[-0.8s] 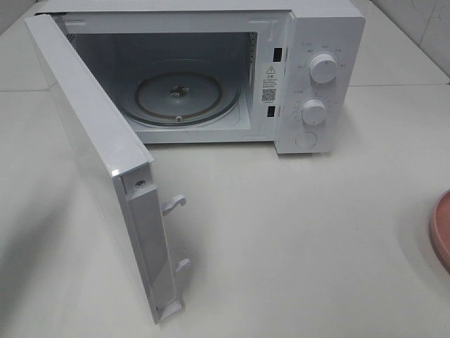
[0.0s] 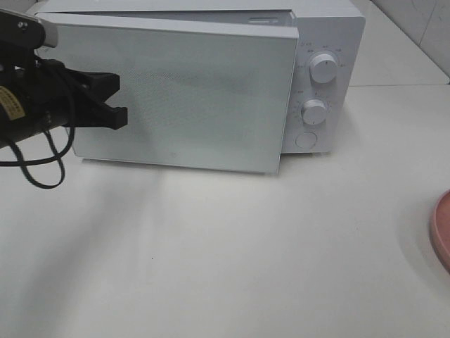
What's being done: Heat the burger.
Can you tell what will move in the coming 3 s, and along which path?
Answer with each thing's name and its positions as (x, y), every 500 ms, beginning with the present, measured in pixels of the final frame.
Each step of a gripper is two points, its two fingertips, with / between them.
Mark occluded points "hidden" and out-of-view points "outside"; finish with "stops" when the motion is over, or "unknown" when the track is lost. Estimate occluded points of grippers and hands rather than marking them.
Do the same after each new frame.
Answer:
white microwave door: (172, 95) (169, 92) (165, 88) stops
black robot gripper: (127, 117)/(119, 82) (198, 113)/(186, 83) (269, 109)/(252, 83) (223, 126)/(208, 106) (195, 137)/(181, 120) outside outside

